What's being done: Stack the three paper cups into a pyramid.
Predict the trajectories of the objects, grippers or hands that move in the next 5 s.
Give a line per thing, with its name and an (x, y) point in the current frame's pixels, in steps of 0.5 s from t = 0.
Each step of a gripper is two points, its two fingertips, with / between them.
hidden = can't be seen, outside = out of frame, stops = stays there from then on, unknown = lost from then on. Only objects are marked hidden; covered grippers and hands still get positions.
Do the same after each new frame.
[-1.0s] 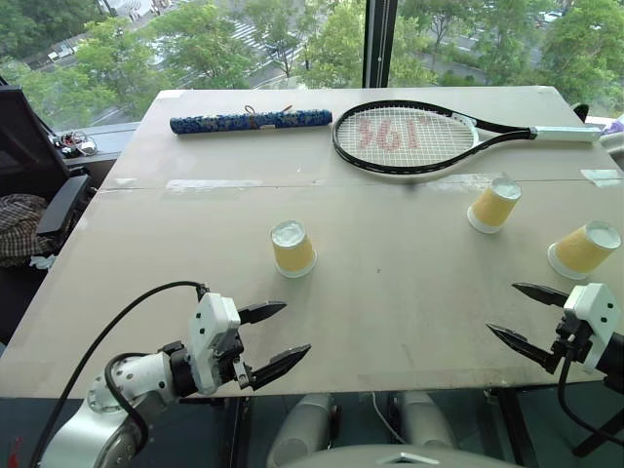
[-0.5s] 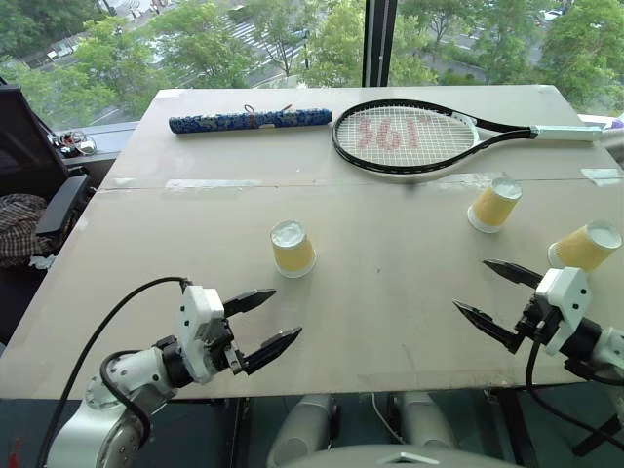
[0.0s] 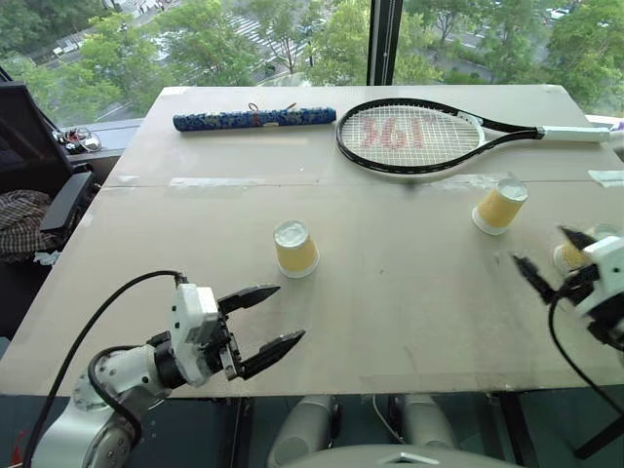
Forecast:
yellow paper cup: (583, 250) (583, 250) (588, 249) (542, 241) (449, 232) (408, 235) stops
yellow paper cup: (293, 250) (293, 250) (293, 250) (293, 250) (293, 250) (293, 250) (293, 250) (297, 250) (340, 230) (362, 238) (369, 239)
left gripper: (281, 287)/(305, 331) (324, 280)/(339, 342) (339, 290)/(360, 361) (318, 293)/(345, 354) (276, 288)/(302, 336) (260, 274)/(285, 313) (263, 245)/(288, 275) (295, 237)/(314, 254) (340, 219)/(356, 237) (363, 226)/(377, 244) (371, 227)/(384, 245)
right gripper: (559, 227)/(512, 254) (612, 220)/(572, 230) (607, 226)/(577, 234) (556, 221)/(531, 232) (458, 214)/(436, 234) (423, 218)/(405, 248) (441, 229)/(425, 279) (449, 242)/(432, 300) (462, 252)/(440, 305) (470, 256)/(444, 307) (472, 254)/(445, 304)

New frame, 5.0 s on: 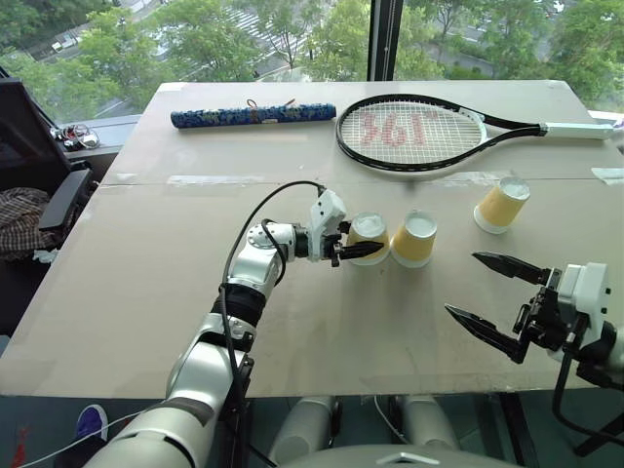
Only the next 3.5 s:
yellow paper cup: (496, 205) (496, 205) (496, 205) (496, 203) (481, 193) (423, 180) (401, 200) (392, 209)
left gripper: (371, 227)/(384, 245) (349, 217)/(365, 246) (331, 230)/(342, 276) (318, 238)/(334, 291) (303, 237)/(326, 289) (262, 279)/(273, 330) (263, 283)/(276, 333) (262, 284)/(277, 332)
right gripper: (472, 254)/(445, 304) (482, 245)/(451, 290) (513, 202)/(476, 226) (514, 180)/(485, 188) (496, 170)/(470, 183) (435, 150)/(411, 177) (409, 171)/(387, 200) (400, 175)/(375, 213)

